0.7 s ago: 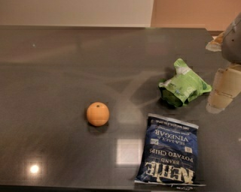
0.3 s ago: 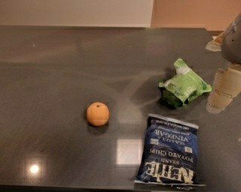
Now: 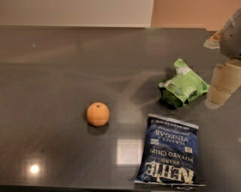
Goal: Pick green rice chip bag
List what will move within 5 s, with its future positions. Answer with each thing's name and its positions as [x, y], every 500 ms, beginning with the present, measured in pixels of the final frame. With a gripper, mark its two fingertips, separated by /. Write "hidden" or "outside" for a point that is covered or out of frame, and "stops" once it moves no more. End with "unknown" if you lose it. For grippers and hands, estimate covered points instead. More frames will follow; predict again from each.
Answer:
green rice chip bag: [184, 85] [184, 85] [184, 85] [184, 85] [184, 85] [184, 85] [184, 85] [184, 85] [184, 85] [182, 82] [178, 72]
robot gripper: [205, 45]/[211, 107] [200, 40]/[206, 95] [194, 40]/[201, 88] [186, 44]/[197, 87] [179, 50]/[199, 91] [174, 55]/[203, 95] [171, 60]/[206, 98] [170, 69]/[201, 100] [171, 75]/[196, 98] [172, 74]/[190, 92] [170, 64]/[184, 78]

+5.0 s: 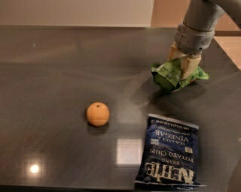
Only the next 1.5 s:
green rice chip bag: [178, 72] [174, 59] [169, 46] [166, 37]
robot gripper: [170, 64]/[184, 78] [167, 49]/[179, 65] [163, 35]/[173, 52] [161, 25]/[170, 44]

